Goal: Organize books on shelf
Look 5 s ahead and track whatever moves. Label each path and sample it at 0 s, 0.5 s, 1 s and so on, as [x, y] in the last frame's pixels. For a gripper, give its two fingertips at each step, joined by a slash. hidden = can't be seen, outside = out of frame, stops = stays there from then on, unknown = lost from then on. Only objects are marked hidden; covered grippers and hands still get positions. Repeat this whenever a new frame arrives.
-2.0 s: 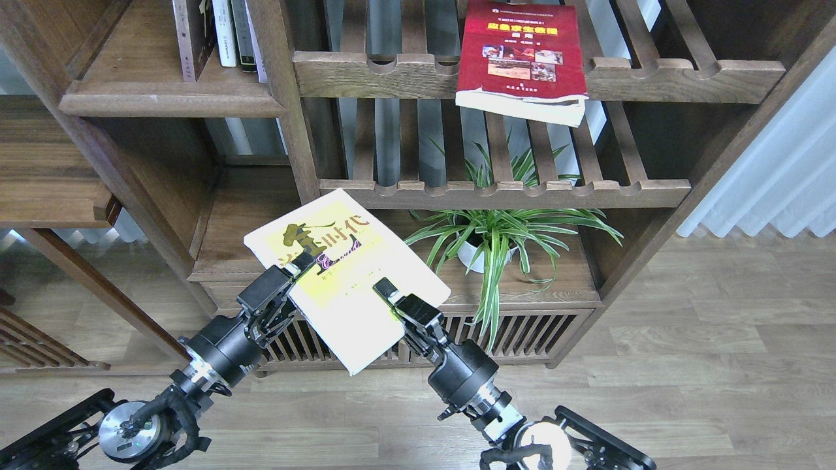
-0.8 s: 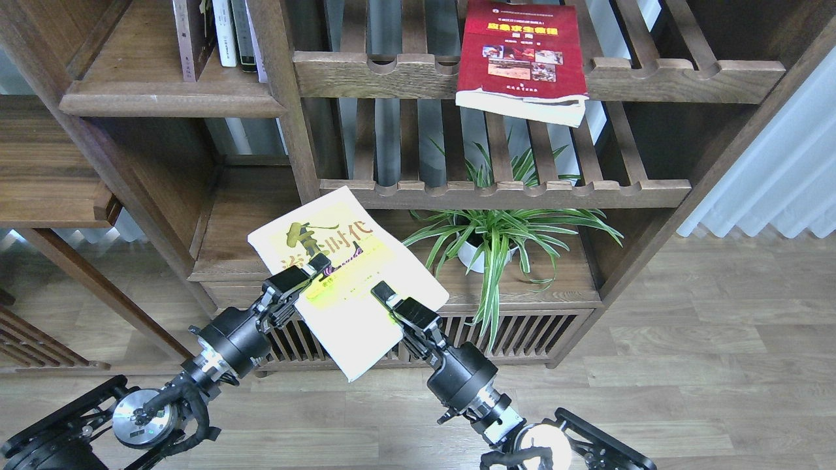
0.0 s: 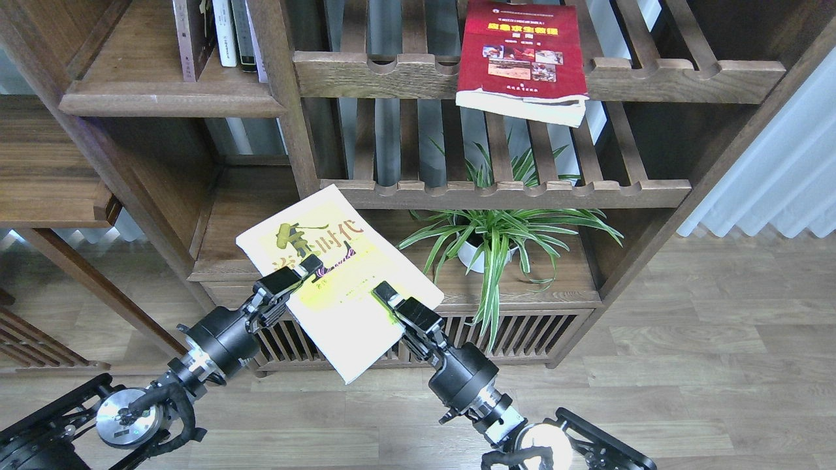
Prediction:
yellow and white book: [340, 278] [328, 271] [288, 234] [240, 184] [173, 84] [166, 37] [147, 5] [143, 3] [104, 1] [100, 2] [143, 3]
robot's left gripper: [324, 264]/[329, 269] [322, 258]/[325, 262] [288, 227]/[289, 229] [224, 154]/[224, 154] [159, 54]/[159, 54] outside outside outside outside outside outside
robot's right gripper: [398, 277]/[362, 308] [416, 257]/[377, 286] [438, 242]/[399, 267] [442, 250]/[402, 275] [442, 254]/[403, 279] [440, 257]/[401, 282] [439, 255]/[400, 281] [431, 251]/[392, 278] [415, 261]/[377, 291] [415, 262]/[376, 291] [417, 266]/[377, 297]

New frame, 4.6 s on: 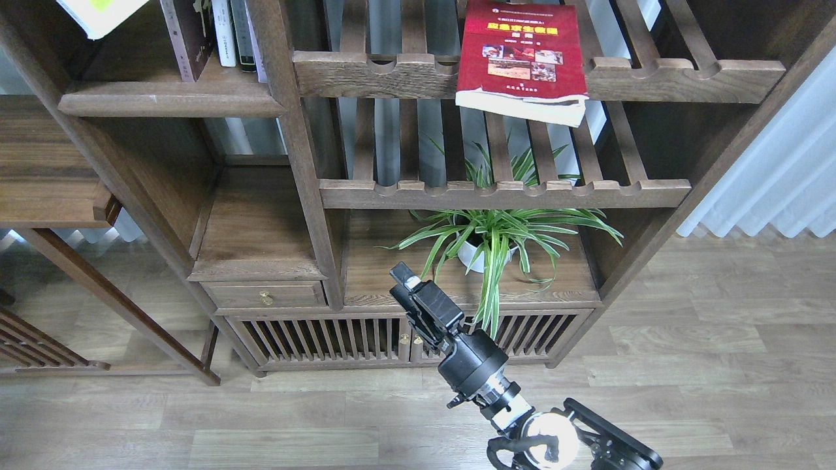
yellow and white book: [99, 3] [156, 3] [189, 3] [176, 3] hidden hidden [61, 3] [86, 3] [131, 3] [149, 5] [151, 12]

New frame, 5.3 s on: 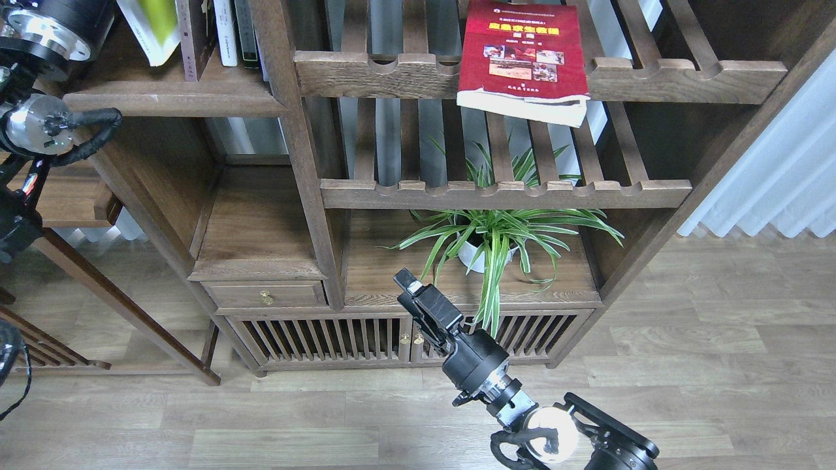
robot's left gripper: outside outside outside outside outside outside outside [275, 40]/[332, 81] [320, 125]/[362, 164] [342, 138]/[380, 177] [342, 140]/[380, 179]
robot's right gripper: [421, 267]/[382, 300] [421, 267]/[382, 300] [421, 266]/[382, 298] [455, 225]/[411, 252] [514, 149]/[460, 168] [533, 129]/[476, 146] [534, 125]/[477, 141] [550, 106]/[492, 121] [552, 96]/[493, 110] [544, 72]/[486, 88] [533, 61]/[481, 76]

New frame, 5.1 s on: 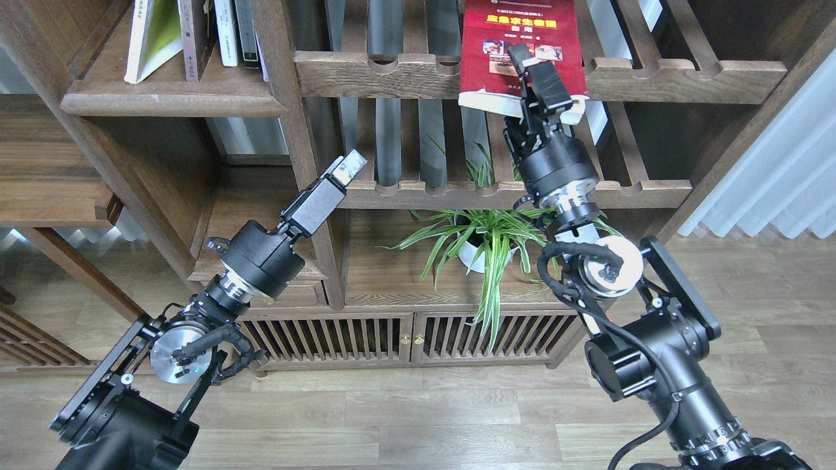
red book: [522, 55] [530, 45] [549, 39] [504, 89] [450, 136] [405, 166] [380, 183] [369, 190] [358, 196] [357, 198] [351, 203]
robot's left gripper: [342, 140]/[380, 179] [342, 142]/[380, 181] [338, 153]/[377, 192] [344, 152]/[384, 189] [342, 151]/[383, 188] [352, 160]/[390, 196] [330, 164]/[367, 199] [303, 157]/[339, 191] [307, 170]/[333, 197] [315, 173]/[339, 199] [320, 168]/[339, 189]
robot's right gripper: [531, 63]/[489, 75] [545, 65]/[540, 66] [563, 62]/[559, 63] [520, 135]/[517, 135] [462, 167]/[459, 168] [427, 183]/[424, 184] [400, 199]/[397, 201] [392, 202]/[389, 204] [385, 210]/[383, 212] [384, 213]/[381, 215] [379, 218]/[376, 220]

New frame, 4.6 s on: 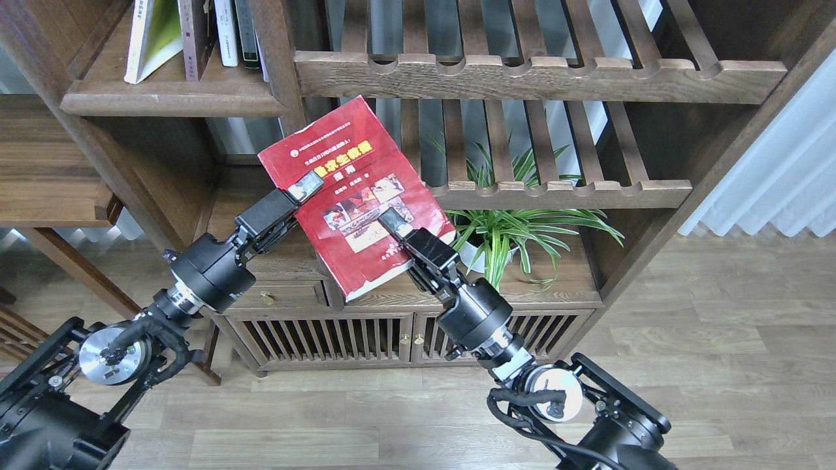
red book: [357, 198] [350, 204] [349, 202] [349, 203] [348, 204] [322, 186] [286, 125] [222, 77] [154, 39] [86, 5] [54, 4]
robot's left gripper: [316, 172]/[340, 198] [322, 170]/[338, 188] [335, 181]/[339, 186] [337, 188]/[340, 192] [335, 188]/[338, 191] [315, 177]/[317, 179] [270, 109]/[272, 111] outside outside outside outside
robot's right gripper: [384, 213]/[381, 215] [378, 220]/[376, 222] [378, 219]/[376, 221] [384, 217]/[381, 220] [402, 204]/[368, 233] [414, 197]/[374, 230] [443, 178]/[401, 207] [445, 179]/[403, 208] [442, 178]/[401, 207] [438, 179]/[397, 209] [438, 187]/[397, 217]

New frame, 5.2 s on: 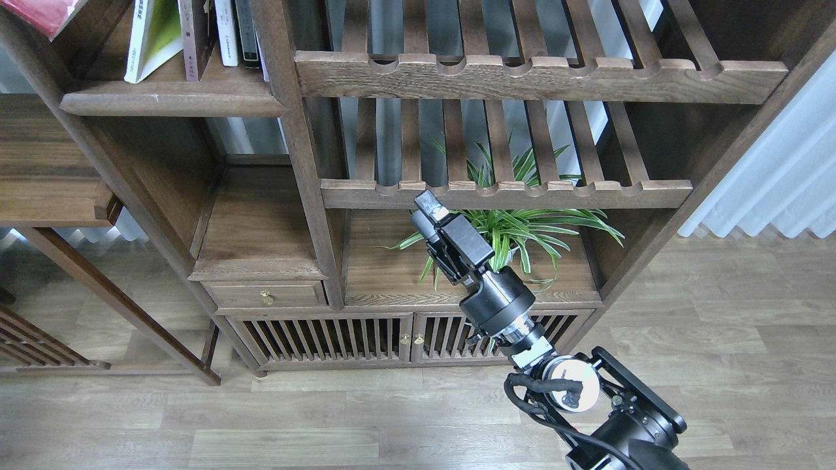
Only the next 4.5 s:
red book: [42, 4] [13, 3] [10, 3] [39, 3] [81, 2] hidden hidden [99, 3] [101, 5] [104, 12]
robot's right gripper: [437, 188]/[396, 218] [434, 200]/[392, 231] [409, 217]/[365, 256] [378, 231]/[334, 276] [373, 224]/[326, 271] [386, 211]/[338, 256] stops

